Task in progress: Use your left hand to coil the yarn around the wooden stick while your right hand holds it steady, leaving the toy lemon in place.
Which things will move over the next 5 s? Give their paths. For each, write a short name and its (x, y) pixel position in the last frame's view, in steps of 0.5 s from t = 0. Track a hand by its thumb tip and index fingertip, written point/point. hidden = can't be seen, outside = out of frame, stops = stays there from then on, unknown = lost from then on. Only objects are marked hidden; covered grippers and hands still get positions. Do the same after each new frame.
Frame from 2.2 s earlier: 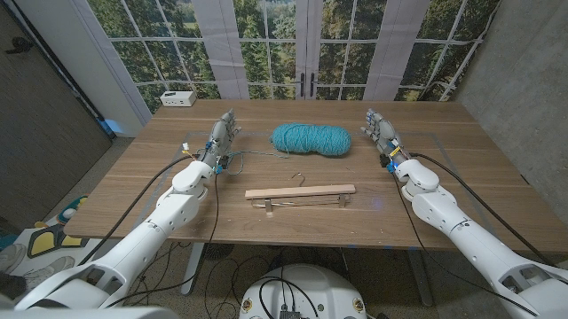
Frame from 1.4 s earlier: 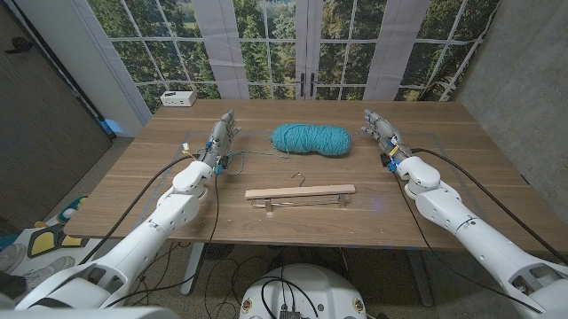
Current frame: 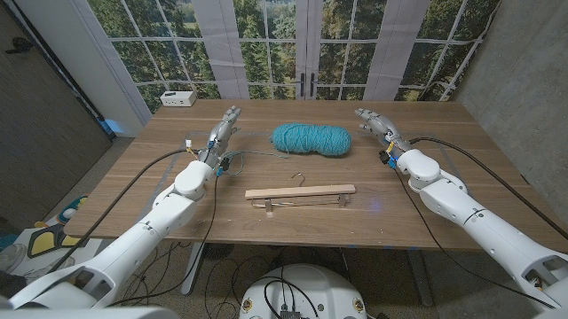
left robot hand: (239, 129)/(240, 109) (240, 128)/(241, 109) (240, 127)/(242, 109) (242, 126)/(244, 109) (245, 125)/(247, 108) (247, 126)/(250, 109) (249, 126)/(253, 109) (251, 127)/(254, 109) stops
right robot hand: (359, 126)/(355, 112) (360, 128)/(355, 114) (360, 130)/(353, 117) (356, 129)/(354, 118) (349, 127)/(356, 119) (346, 134)/(354, 122) (344, 141)/(352, 125) (341, 148)/(348, 130) (338, 154)/(343, 137) (336, 161)/(338, 143) (332, 168)/(333, 149)

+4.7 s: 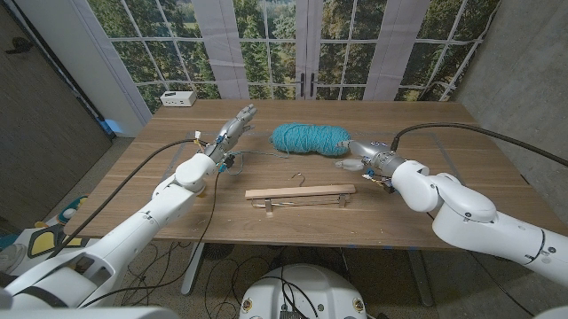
wooden clip hanger: (300, 193) (300, 193) (300, 193) (300, 193) (300, 193) (300, 193) (300, 193) (300, 193) (302, 190) (304, 183) (306, 174)
right robot hand: (335, 164)/(335, 145) (330, 171)/(332, 152) (328, 178)/(331, 159) (328, 185)/(332, 165) (327, 190)/(330, 171) (327, 194)/(328, 176) (330, 195)/(328, 179) (332, 195)/(328, 181) (334, 194)/(329, 181) (337, 190)/(333, 177) (341, 184)/(338, 171)

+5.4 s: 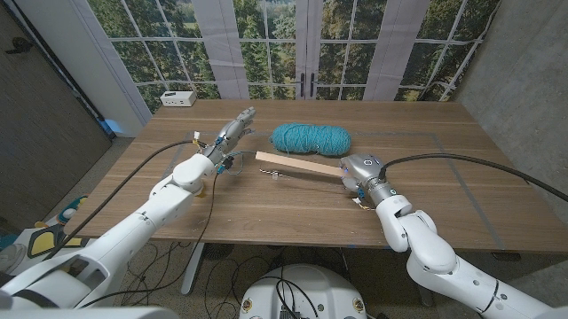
wooden clip hanger: (308, 167) (311, 156) (314, 146) (315, 138) (316, 132) (319, 130) (322, 128) (324, 127) stops
left robot hand: (255, 131)/(255, 112) (254, 129)/(259, 116) (256, 128)/(263, 118) (263, 125)/(265, 115) (270, 123)/(267, 112) (276, 125)/(272, 109) (277, 125)/(276, 105) (272, 125)/(279, 104) (272, 129)/(284, 111) (275, 134)/(288, 115) (278, 139)/(292, 119)
right robot hand: (343, 179)/(342, 167) (347, 169)/(347, 157) (350, 161)/(351, 148) (352, 156)/(353, 143) (354, 152)/(355, 139) (356, 150)/(358, 138) (359, 150)/(360, 137) stops

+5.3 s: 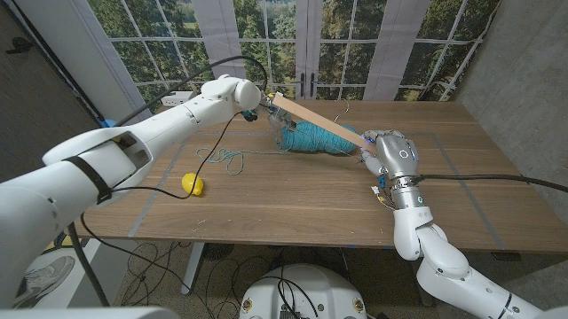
teal yarn skein: (318, 138) (318, 140) (318, 140) (318, 140) (318, 140) (318, 141) (316, 143) (314, 139) (312, 118) (319, 87) (327, 62)
left robot hand: (280, 142)/(294, 121) (289, 130)/(296, 115) (297, 134)/(302, 117) (302, 138)/(307, 120) (305, 139)/(308, 121) (301, 150)/(307, 126) (299, 155)/(306, 129) (298, 148)/(304, 126) (299, 128)/(302, 106) (295, 97)/(305, 72) (300, 77)/(309, 49)

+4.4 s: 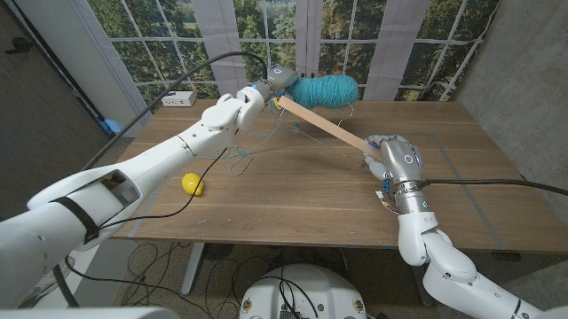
wooden clip hanger: (333, 130) (328, 132) (321, 131) (305, 125) (293, 120) (292, 114) (298, 107) (308, 97) (321, 85) (336, 79) (351, 74)
teal yarn skein: (319, 91) (325, 67) (334, 43) (337, 27) (339, 19) (330, 17) (327, 17) (329, 22) (326, 33) (319, 49) (311, 66)
left robot hand: (295, 100)/(304, 76) (299, 81)/(308, 54) (306, 61)/(314, 30) (308, 48)/(316, 13) (309, 43)/(315, 5) (301, 40)/(304, 2) (297, 42)/(299, 2) (298, 49)/(299, 6) (296, 61)/(295, 17) (292, 77)/(288, 35) (287, 92)/(281, 53)
right robot hand: (364, 154)/(367, 141) (359, 155)/(361, 142) (352, 154)/(354, 141) (341, 148)/(343, 135) (331, 141)/(332, 127) (329, 133)/(330, 120) (333, 126)/(335, 113) (344, 120)/(347, 107) (358, 114)/(362, 101) (369, 109)/(375, 97) (380, 104)/(387, 94)

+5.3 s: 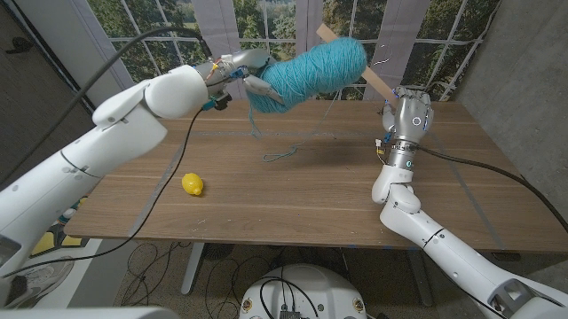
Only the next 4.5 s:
wooden clip hanger: (360, 70) (378, 63) (389, 57) (379, 56) (352, 63) (321, 79) (304, 98) (301, 111) (299, 118) (296, 126)
teal yarn skein: (306, 75) (300, 84) (288, 84) (278, 77) (277, 68) (281, 56) (286, 44) (289, 37) (296, 31) (303, 26)
left robot hand: (284, 102)/(277, 64) (278, 109)/(272, 71) (270, 111)/(260, 75) (266, 106)/(252, 74) (268, 99)/(250, 70) (272, 88)/(253, 62) (273, 77)/(256, 51) (274, 70)/(258, 40) (279, 63)/(265, 29) (283, 57)/(272, 19)
right robot hand: (387, 101)/(395, 91) (400, 98)/(409, 89) (408, 97)/(419, 88) (400, 94)/(410, 84) (382, 93)/(390, 82) (361, 102)/(367, 89) (350, 112)/(353, 99) (348, 118)/(349, 105) (345, 121)/(344, 109) (342, 125)/(339, 113)

